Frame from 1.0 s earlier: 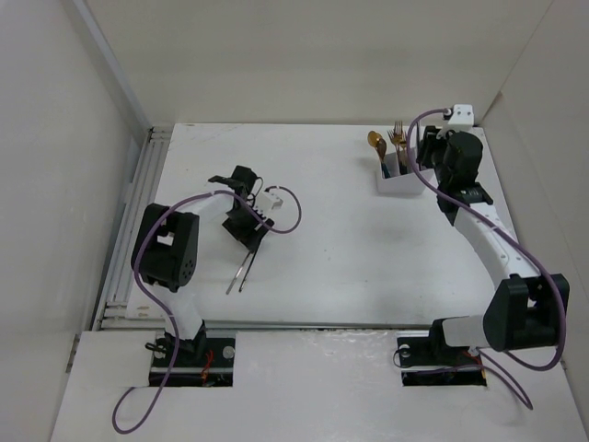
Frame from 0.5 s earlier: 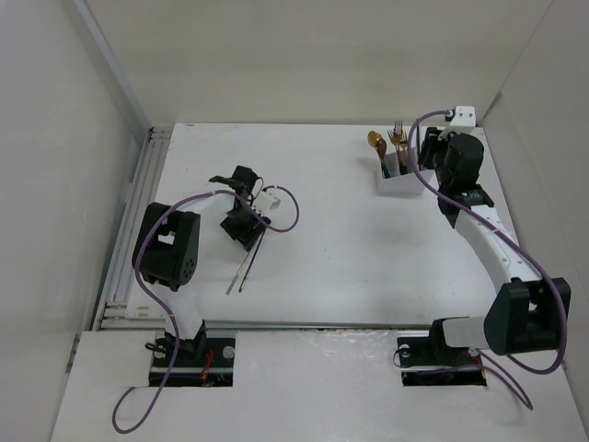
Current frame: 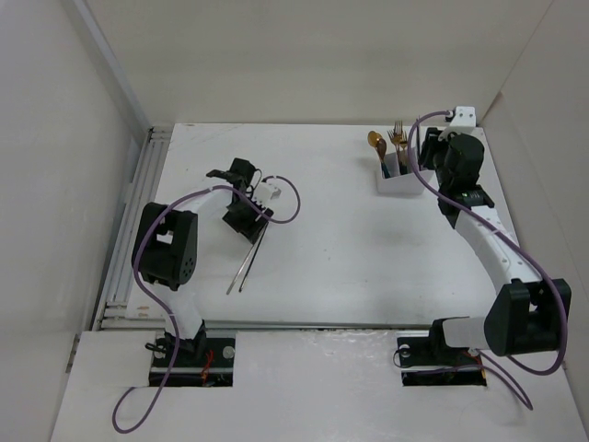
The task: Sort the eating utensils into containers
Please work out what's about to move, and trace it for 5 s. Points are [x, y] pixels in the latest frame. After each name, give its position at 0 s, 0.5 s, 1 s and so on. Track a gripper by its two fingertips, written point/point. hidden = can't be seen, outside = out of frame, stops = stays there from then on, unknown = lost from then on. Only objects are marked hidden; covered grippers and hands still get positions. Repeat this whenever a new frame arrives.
silver chopstick: [246, 261] [244, 260] [240, 258] [238, 230] [252, 178] [264, 165] [281, 151] [336, 135] [420, 143] stops
robot's left gripper: [242, 232]/[254, 242] [240, 238]/[252, 250] [243, 244]/[246, 248] [240, 236]/[241, 237] [260, 151]/[261, 152] [274, 148]/[276, 149] [275, 148]/[277, 149] [255, 155]/[284, 170] [249, 210]/[274, 229] [249, 223]/[270, 240] [249, 240]/[262, 251]
robot's right gripper: [424, 142]/[440, 143] [424, 144]/[439, 145] [423, 145]/[439, 145] [413, 146]/[428, 145] [304, 170]/[321, 156] [261, 163]/[272, 149] [265, 157]/[265, 157] [352, 119]/[352, 119] [428, 126]/[428, 126] [422, 141]/[434, 140] [429, 125]/[443, 124]

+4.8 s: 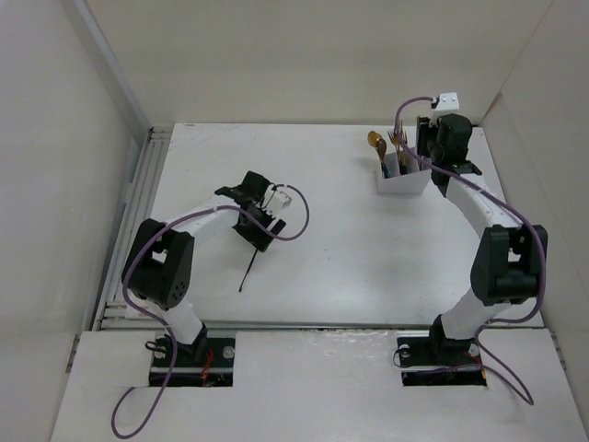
black chopstick: [254, 257] [253, 254] [256, 245] [281, 160] [289, 154] [291, 153] [372, 122] [426, 117] [424, 138] [421, 145] [421, 146]
robot's left gripper: [248, 234]/[265, 249] [253, 247]/[260, 254] [259, 245]/[260, 245] [287, 142]/[288, 144] [292, 150]/[293, 151] [292, 151]/[293, 152] [265, 140]/[293, 156] [248, 144]/[279, 158] [247, 144]/[278, 157] [224, 140]/[260, 149] [188, 150]/[225, 151]
robot's right gripper: [424, 137]/[437, 136] [426, 120]/[442, 119] [424, 123]/[440, 121] [327, 161]/[340, 148] [281, 170]/[289, 155] [281, 159]/[281, 159] [352, 121]/[352, 121] [435, 115]/[436, 114] [424, 130]/[433, 128] [472, 109]/[507, 116] [563, 132]/outside

